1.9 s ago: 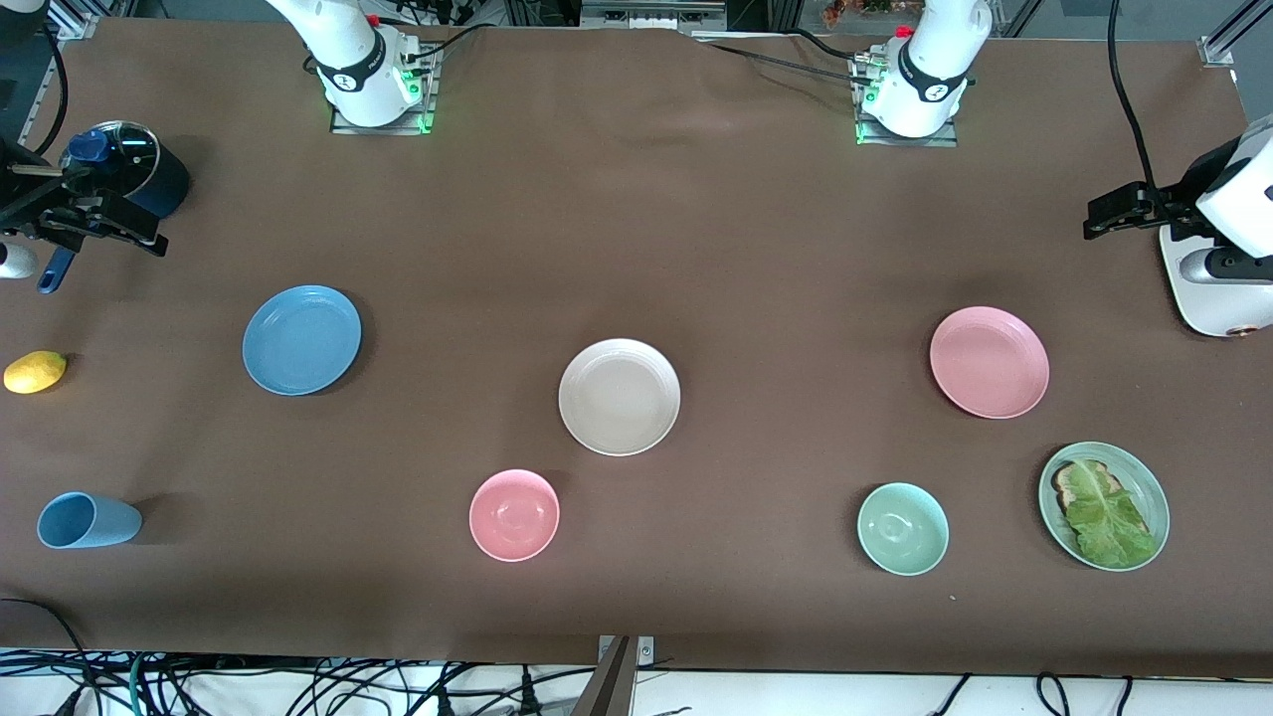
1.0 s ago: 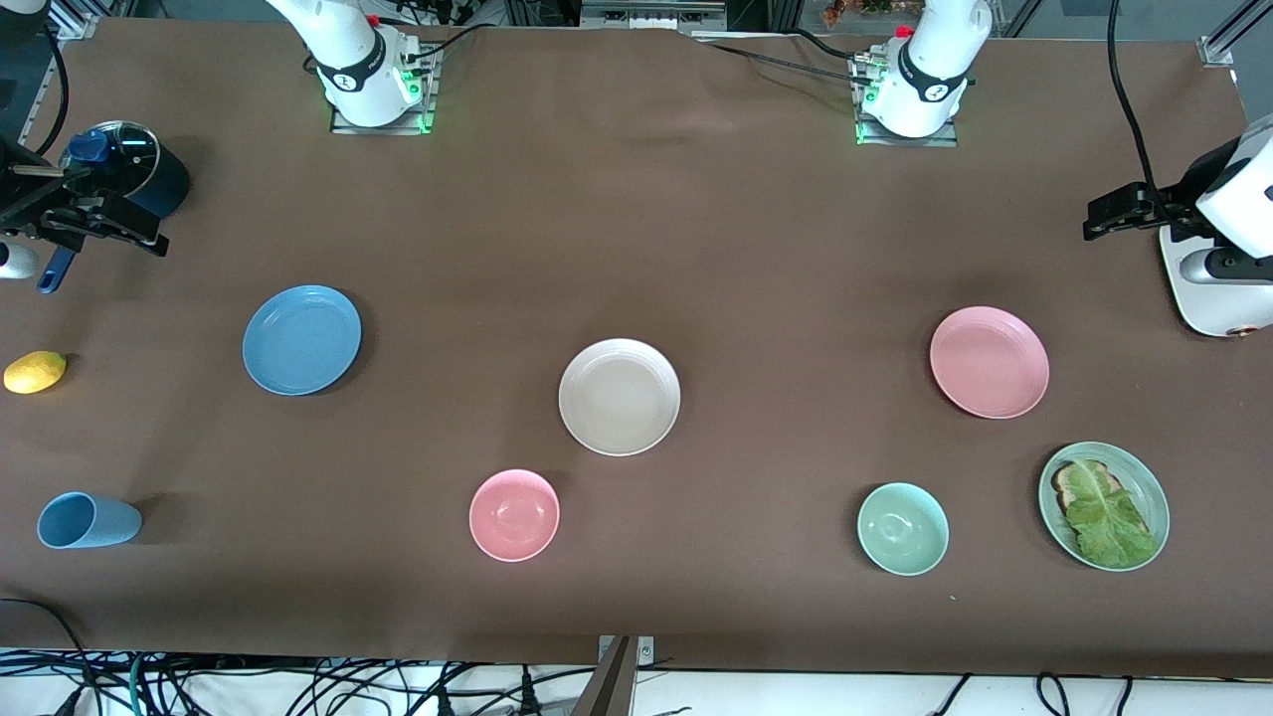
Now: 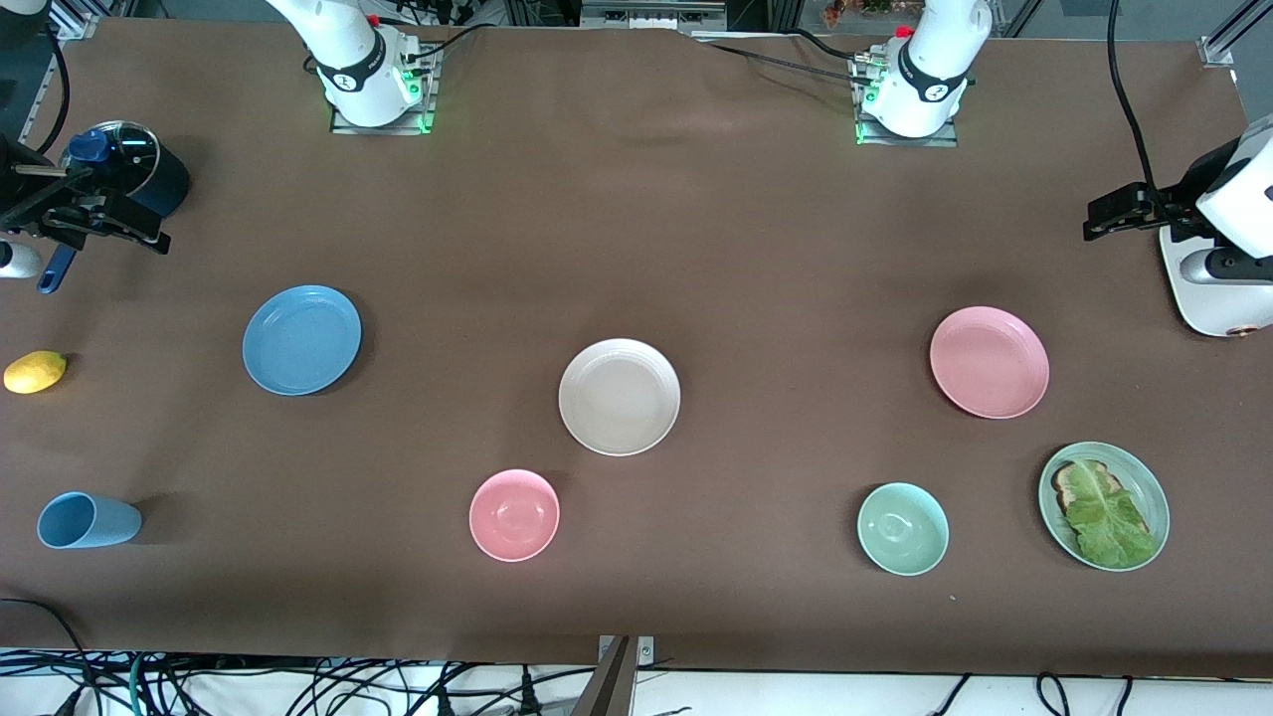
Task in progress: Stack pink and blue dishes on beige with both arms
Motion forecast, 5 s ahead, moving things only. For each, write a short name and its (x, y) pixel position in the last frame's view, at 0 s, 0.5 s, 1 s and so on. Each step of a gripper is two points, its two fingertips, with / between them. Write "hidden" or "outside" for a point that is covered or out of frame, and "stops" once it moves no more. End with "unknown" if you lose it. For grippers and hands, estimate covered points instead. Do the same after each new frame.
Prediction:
robot's left gripper: (1088, 231)/(1169, 232) (1088, 231)/(1169, 232) (1089, 231)/(1169, 233) (1100, 246)/(1178, 244) (1151, 300)/(1221, 303) (1107, 347)/(1168, 351) (1090, 373)/(1146, 376) (1061, 366)/(1113, 371) (1056, 358)/(1103, 364) (1033, 363)/(1080, 369) (1020, 368)/(1063, 375)

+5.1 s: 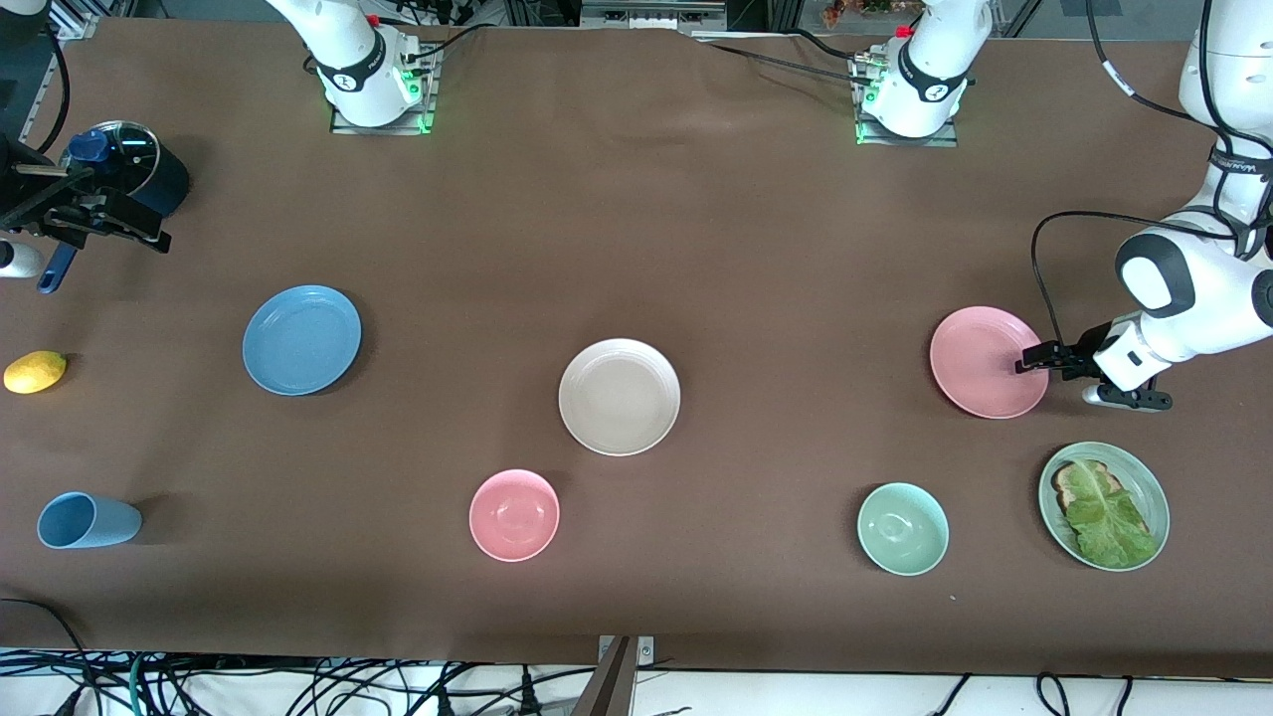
pink plate: (989, 362) (989, 362) (989, 362) (988, 362) (983, 364) (976, 362) (928, 367) (863, 363) (777, 354) (705, 353) (660, 364)
robot's left gripper: (1020, 369)/(1063, 375) (1024, 372)/(1053, 377) (1032, 372)/(1049, 376) (1041, 374)/(1043, 374) (1040, 372)/(1042, 373) (1040, 368)/(1042, 368) (984, 372)/(987, 373) (927, 368)/(929, 368) (829, 350)/(831, 350) (765, 351)/(767, 351) (716, 353)/(718, 353)

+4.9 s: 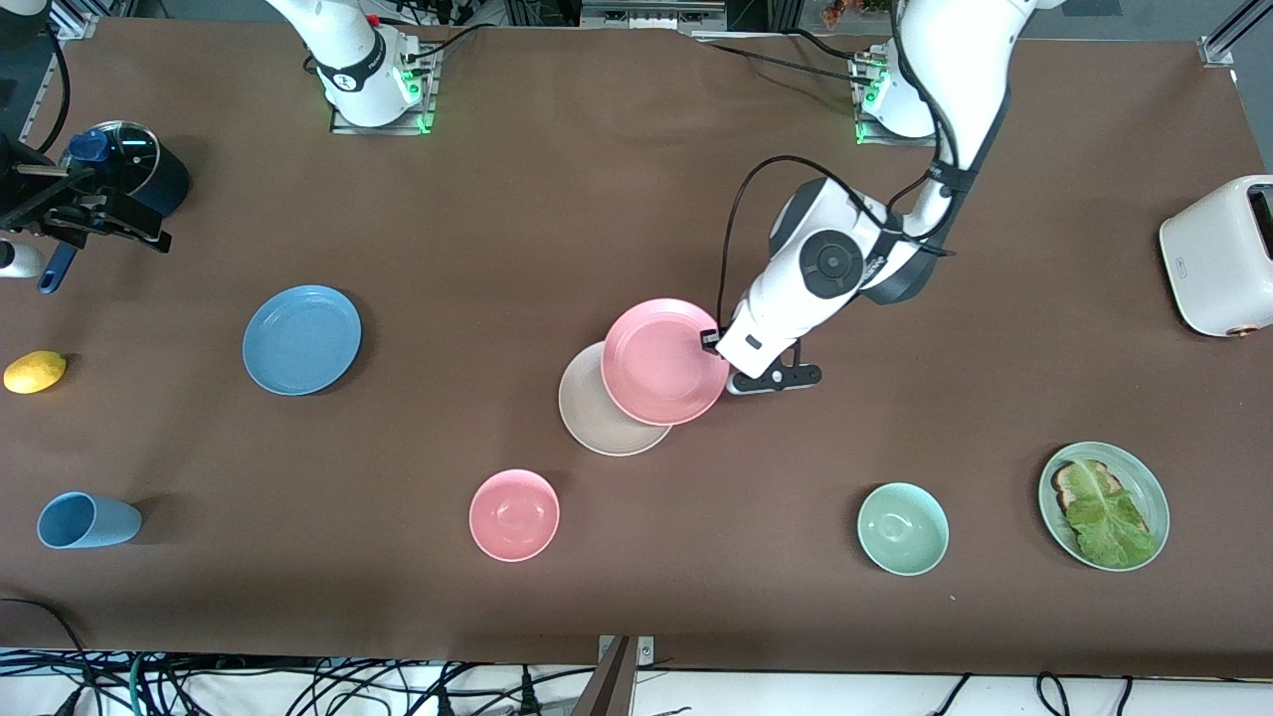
pink plate: (666, 362) (631, 372) (623, 378) (623, 385) (619, 394) stops
robot's left gripper: (723, 352)/(726, 352) (686, 358)/(689, 358) (678, 362)/(680, 362) (679, 367)/(681, 367) (670, 373)/(691, 368) (725, 399)/(751, 396) (856, 398)/(886, 401) (985, 391)/(1019, 399) (1059, 350)/(1121, 363) (1108, 304)/(1188, 319) (1113, 283)/(1197, 293)
robot's right gripper: (88, 242)/(165, 246) (88, 242)/(165, 246) (88, 242)/(165, 246) (88, 242)/(165, 246) (88, 242)/(165, 246) (88, 242)/(165, 246) (85, 241)/(162, 246) (85, 246)/(159, 252) (124, 300)/(189, 309) (173, 327)/(230, 334) (209, 341)/(256, 346)

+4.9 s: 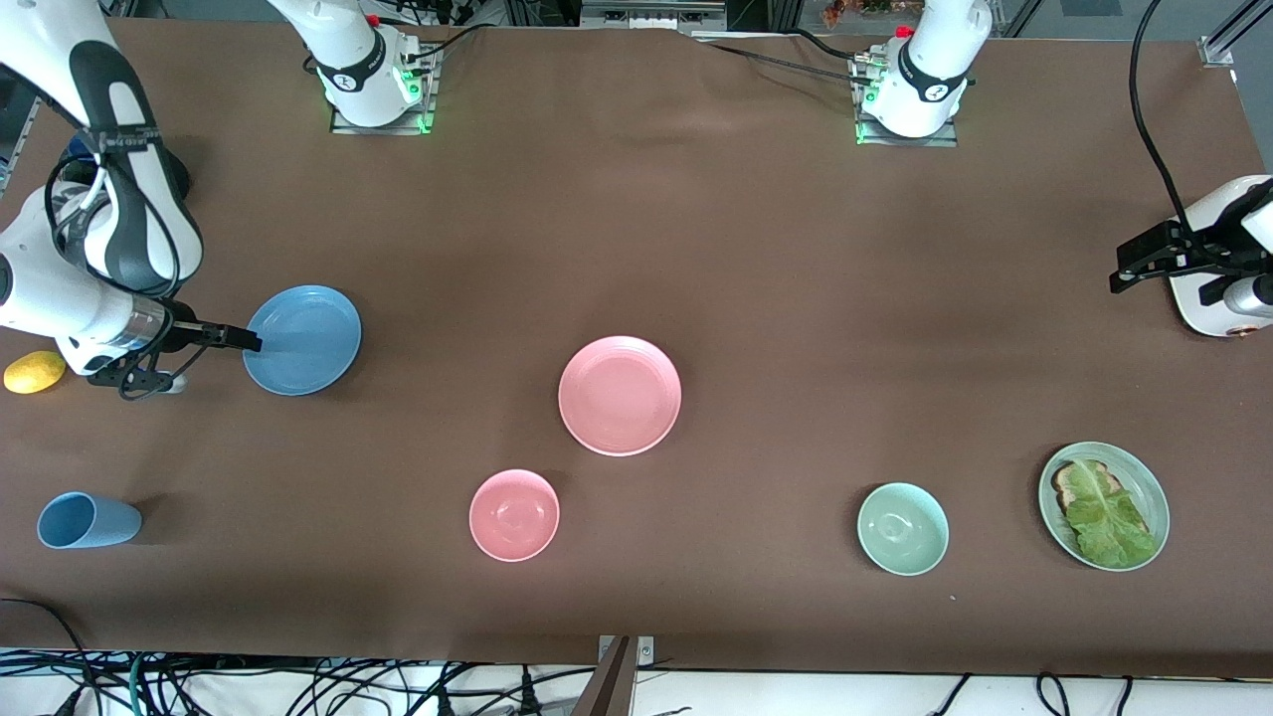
blue plate: (302, 340) (302, 340) (303, 346) (304, 351) (306, 357) (357, 363) (468, 376) (551, 387) (601, 395) (609, 394) (619, 396)
robot's left gripper: (1115, 285)/(1198, 296) (1113, 276)/(1196, 284) (1106, 275)/(1189, 279) (1102, 271)/(1172, 276) (1079, 268)/(1157, 275) (1060, 269)/(1136, 276) stops
robot's right gripper: (205, 340)/(254, 345) (231, 342)/(265, 344) (249, 344)/(259, 345) (253, 346)/(255, 346) (249, 350)/(251, 350) (297, 351)/(299, 352) (403, 356)/(405, 357) (518, 361)/(520, 362) (546, 371)/(549, 372) (554, 369)/(556, 370) (546, 366)/(570, 374)

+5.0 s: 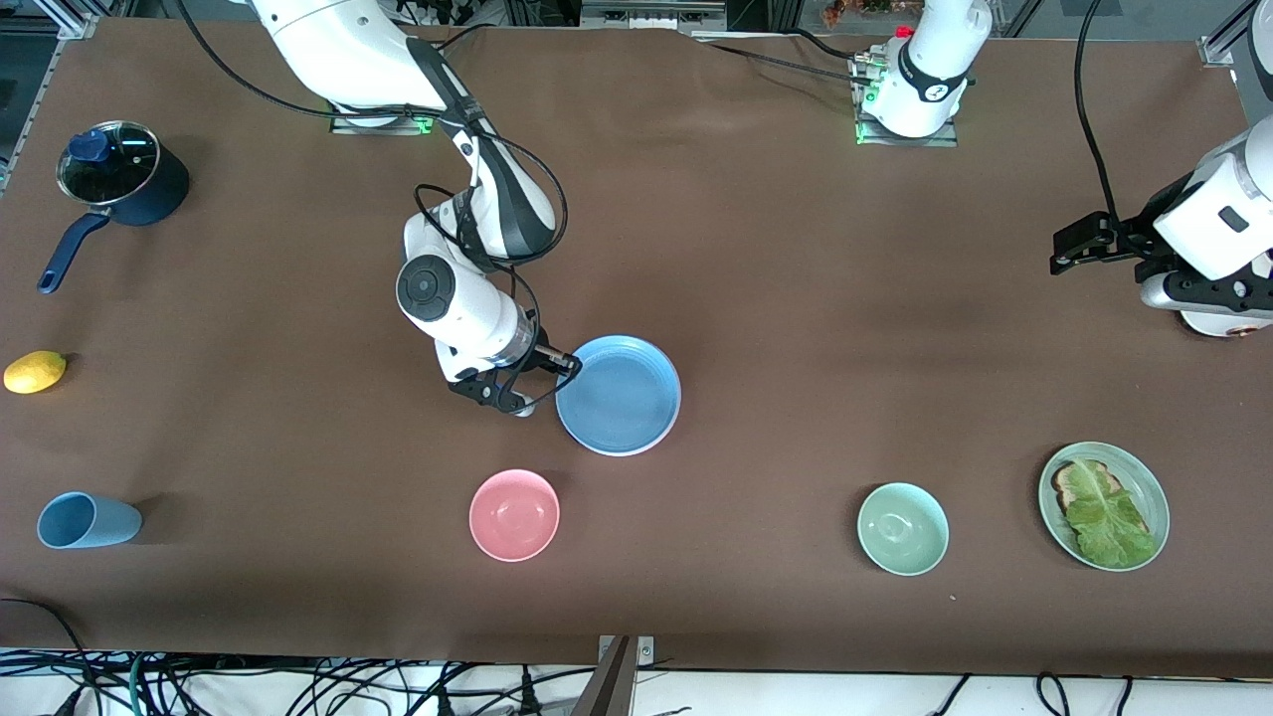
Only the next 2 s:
robot's right gripper: (546, 366)/(570, 374) (467, 354)/(521, 370) (316, 320)/(384, 321) (189, 286)/(258, 284) (124, 251)/(200, 252)

